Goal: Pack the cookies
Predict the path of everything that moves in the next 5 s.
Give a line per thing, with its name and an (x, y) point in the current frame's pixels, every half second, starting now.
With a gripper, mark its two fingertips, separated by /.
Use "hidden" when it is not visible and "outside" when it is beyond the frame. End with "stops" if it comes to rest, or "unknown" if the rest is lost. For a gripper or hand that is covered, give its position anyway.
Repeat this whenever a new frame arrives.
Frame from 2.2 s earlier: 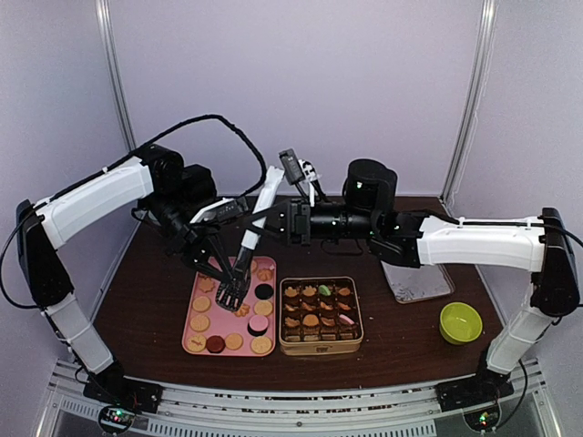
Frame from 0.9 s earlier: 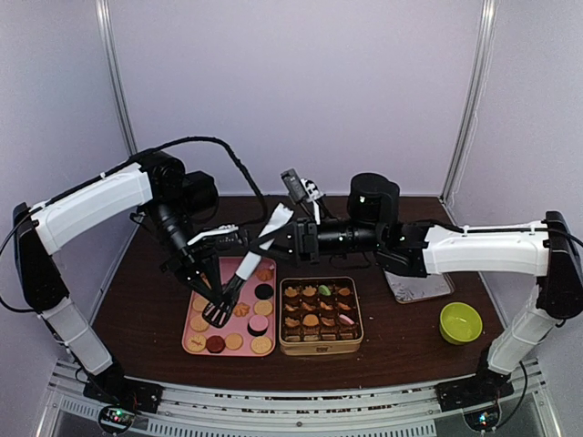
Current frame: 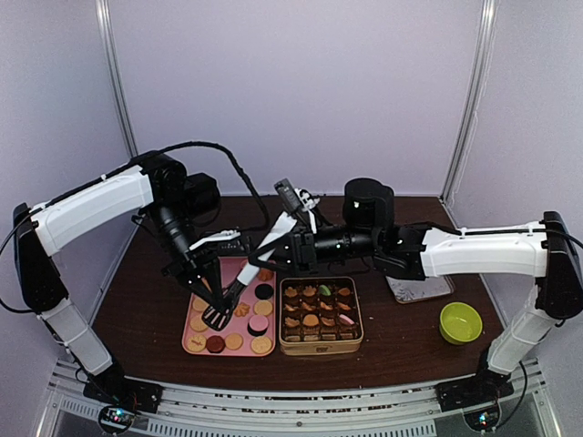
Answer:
white-handled metal tongs: (248, 272) (251, 266) (261, 256) (263, 266) (257, 289) (257, 297) (259, 304) (260, 301) (257, 297) (255, 291) (254, 274)
robot's left gripper: (219, 307)/(219, 307) (216, 307)/(216, 307) (218, 263)/(207, 286) (149, 206)/(162, 234) (150, 223)/(165, 249) (155, 233)/(169, 258) (157, 233)/(170, 258) (159, 235)/(172, 259) (162, 237)/(173, 260) (164, 240)/(174, 262) (184, 263)/(187, 285)
robot's right gripper: (250, 258)/(254, 251) (244, 261)/(247, 257) (251, 253)/(259, 247) (252, 265)/(263, 258) (243, 293)/(257, 283) (243, 294)/(258, 283) (244, 299)/(260, 287) (246, 290)/(257, 282) (245, 277)/(253, 272) (243, 269)/(251, 264) (252, 248)/(260, 247)

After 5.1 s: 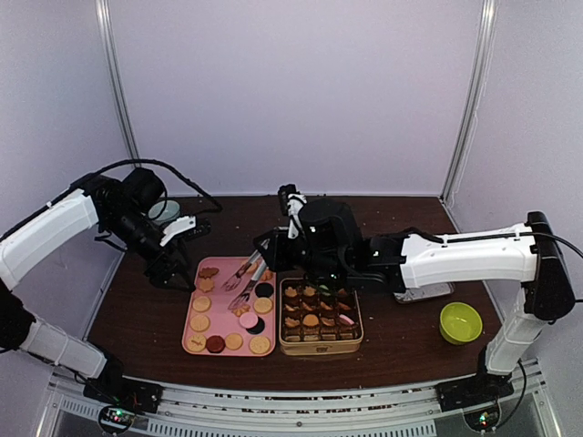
white-handled metal tongs: (254, 271) (242, 271) (239, 270) (241, 257) (237, 249) (241, 256) (247, 266) (246, 273) (239, 279) (234, 286) (232, 296)
robot's left gripper: (192, 269)/(193, 289) (208, 280)/(208, 286) (211, 283)/(211, 284) (216, 285)/(216, 285) (214, 284)/(214, 284) (211, 285)/(211, 285) (211, 274)/(207, 285) (169, 234)/(180, 249) (162, 230)/(174, 245) stops
robot's right gripper: (254, 243)/(262, 243) (252, 236)/(258, 239) (255, 238)/(261, 242) (255, 216)/(270, 231) (253, 218)/(258, 223) (238, 224)/(241, 224) (237, 246)/(246, 243) (225, 269)/(238, 260) (223, 274)/(238, 264) (217, 282)/(232, 271) (214, 286)/(229, 275)

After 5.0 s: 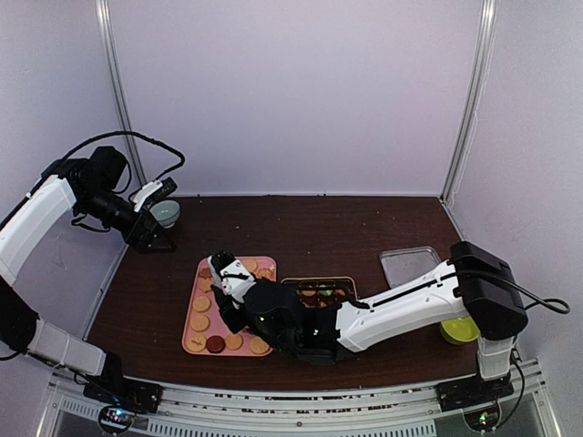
white-handled metal tongs: (231, 297) hidden hidden hidden hidden hidden (242, 285) (246, 285) (249, 286) (251, 292) (252, 298)
robot's left gripper: (164, 234)/(175, 248) (164, 234)/(175, 248) (165, 234)/(175, 248) (166, 234)/(176, 247) (166, 235)/(176, 248) (165, 235)/(175, 249) (165, 236)/(175, 250) (168, 241)/(176, 254) (200, 247)/(207, 257) (236, 251)/(241, 262) (245, 261)/(247, 274)
robot's right gripper: (214, 287)/(229, 276) (217, 289)/(232, 279) (222, 284)/(231, 278) (225, 269)/(233, 263) (225, 266)/(234, 260) (228, 272)/(242, 263) (228, 272)/(245, 263) (233, 271)/(246, 265) (237, 274)/(249, 268) (238, 286)/(254, 277) (237, 289)/(256, 276)

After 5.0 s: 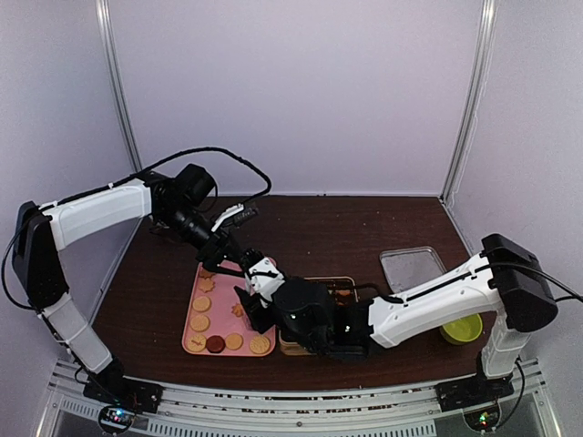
white-handled metal tongs: (252, 299) (253, 300) (254, 300) (258, 298) (262, 297) (268, 293) (269, 280) (264, 269) (259, 260) (256, 255) (251, 245)
pink round cookie: (251, 321) (251, 321) (251, 322) (255, 323) (259, 324) (262, 317) (258, 312) stops
robot's left gripper: (246, 262)/(247, 275) (247, 264)/(248, 277) (247, 265)/(248, 278) (246, 266)/(246, 279) (213, 250)/(216, 262) (218, 274)/(218, 288) (234, 283)/(232, 299) (229, 272)/(229, 284) (230, 277)/(230, 277) (227, 286)/(227, 286) (227, 284)/(227, 284)
robot's right gripper: (237, 289)/(256, 275) (237, 289)/(255, 274) (236, 289)/(257, 273) (239, 288)/(253, 276) (239, 253)/(257, 243) (247, 263)/(258, 256) (261, 234)/(270, 231) (270, 217)/(279, 217) (277, 208)/(285, 211) (264, 200)/(292, 212) (258, 243)/(271, 230)

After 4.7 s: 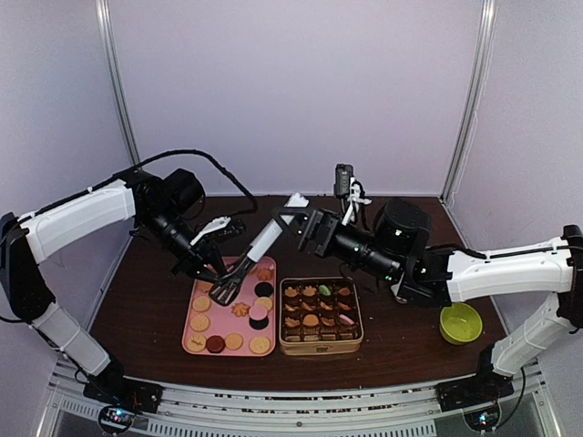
white-handled metal tongs: (256, 251) (249, 242) (244, 237) (246, 240) (243, 262) (244, 262) (248, 263) (258, 267) (264, 277) (262, 283) (261, 289)
robot's left gripper: (229, 284)/(229, 284) (225, 287)/(225, 287) (221, 288)/(221, 288) (225, 290)/(225, 290) (218, 303)/(218, 303) (217, 302)/(217, 302) (219, 295)/(214, 306) (177, 248)/(183, 271) (168, 238)/(177, 262) stops
robot's right gripper: (272, 213)/(294, 216) (253, 246)/(264, 228) (248, 233)/(258, 217) (242, 230)/(250, 219) (246, 239)/(251, 232) (244, 248)/(249, 241) (247, 255)/(252, 251) (257, 254)/(264, 249) (256, 271)/(267, 264) (253, 279)/(266, 272) (250, 281)/(265, 274)

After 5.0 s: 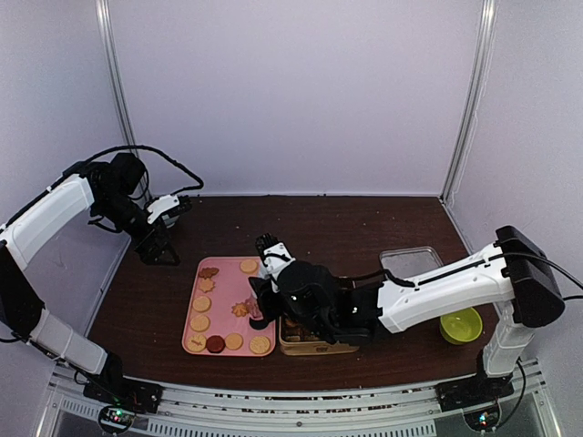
white-handled metal tongs: (261, 290) (259, 292) (257, 292) (252, 290) hidden hidden hidden (247, 289) (245, 279) (240, 275) (238, 279)
robot's left gripper: (170, 239)/(178, 263) (171, 240)/(179, 264) (171, 241)/(180, 264) (172, 242)/(180, 264) (172, 244)/(180, 266) (172, 245)/(180, 267) (173, 245)/(181, 267) (174, 246)/(181, 267) (174, 246)/(181, 267) (173, 250)/(180, 272) (173, 255)/(180, 276)
robot's right gripper: (250, 281)/(265, 274) (247, 284)/(263, 276) (245, 283)/(261, 273) (240, 277)/(255, 268) (233, 269)/(248, 260) (233, 274)/(250, 265) (240, 292)/(256, 281) (243, 285)/(250, 280) (240, 268)/(247, 264) (228, 265)/(238, 260) (222, 271)/(238, 263)

